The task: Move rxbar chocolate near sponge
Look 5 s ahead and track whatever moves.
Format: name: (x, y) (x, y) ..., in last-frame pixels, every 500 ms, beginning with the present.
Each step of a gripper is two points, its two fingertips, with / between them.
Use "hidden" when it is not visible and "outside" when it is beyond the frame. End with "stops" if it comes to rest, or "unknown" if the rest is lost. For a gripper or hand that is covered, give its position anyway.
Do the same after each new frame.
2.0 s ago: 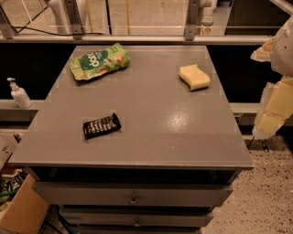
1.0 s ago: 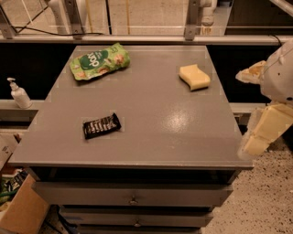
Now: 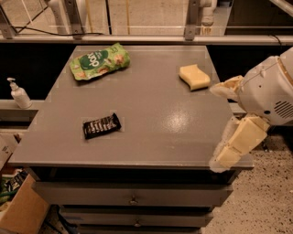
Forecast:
robot gripper with yellow fingers: (215, 168)/(211, 90) (212, 170)/(210, 92) (194, 174)/(199, 99) (171, 172)/(186, 105) (152, 162)/(176, 102) (143, 160)/(170, 101) (125, 156)/(156, 97) (111, 154)/(142, 96) (97, 152)/(129, 94) (94, 152)/(126, 97) (95, 144)/(123, 101)

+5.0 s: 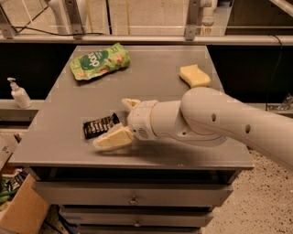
black rxbar chocolate bar: (102, 126) (102, 126) (104, 126) (112, 125) (126, 125) (146, 123) (168, 118) (167, 118) (169, 111) (173, 102) (178, 94)
robot gripper with yellow fingers: (95, 144)/(123, 101) (101, 132)/(116, 110) (106, 128)/(116, 115) (120, 122)/(124, 116) (136, 118)/(138, 115) (157, 115)/(158, 112) (180, 111)/(182, 108) (179, 110)/(180, 107) (180, 103)/(182, 100) (184, 94)/(186, 92) (188, 87)/(190, 85)

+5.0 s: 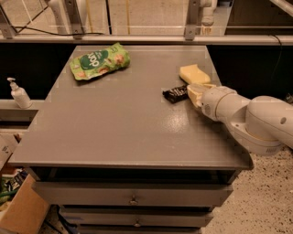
black rxbar chocolate bar: (178, 94) (184, 89) (194, 85) (194, 85) (185, 91) (175, 96) stops
yellow sponge: (195, 76) (198, 74) (203, 69) stops
robot gripper with yellow fingers: (188, 87)/(190, 85) (194, 83)/(196, 81) (203, 77)/(206, 75) (204, 79)/(206, 76) (194, 87)/(221, 76) (184, 93)/(237, 74) (185, 92)/(239, 71) (186, 90)/(240, 72) (187, 89)/(241, 73) (179, 99)/(227, 79) (170, 108)/(214, 85)

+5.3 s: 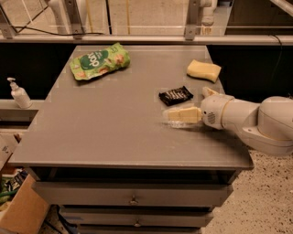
black rxbar chocolate bar: (175, 96) (175, 96) (170, 95) (164, 94) (166, 92) (171, 89) (178, 86) (184, 83) (189, 81) (191, 80) (192, 82)
robot gripper with yellow fingers: (164, 114)/(205, 89) (160, 112)/(194, 88) (163, 104)/(184, 89) (171, 93)/(177, 88) (177, 87)/(179, 85) (182, 82)/(183, 80) (188, 79)/(190, 76) (194, 75)/(196, 73) (198, 72)/(201, 70) (200, 71)/(203, 69) (194, 75)/(212, 66)

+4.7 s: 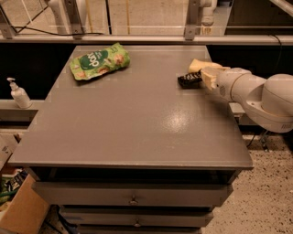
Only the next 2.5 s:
robot gripper with yellow fingers: (201, 70)/(203, 69) (192, 78)/(218, 65) (188, 86)/(237, 62) (198, 88)/(244, 65) (208, 91)/(250, 67) (225, 98)/(262, 72)

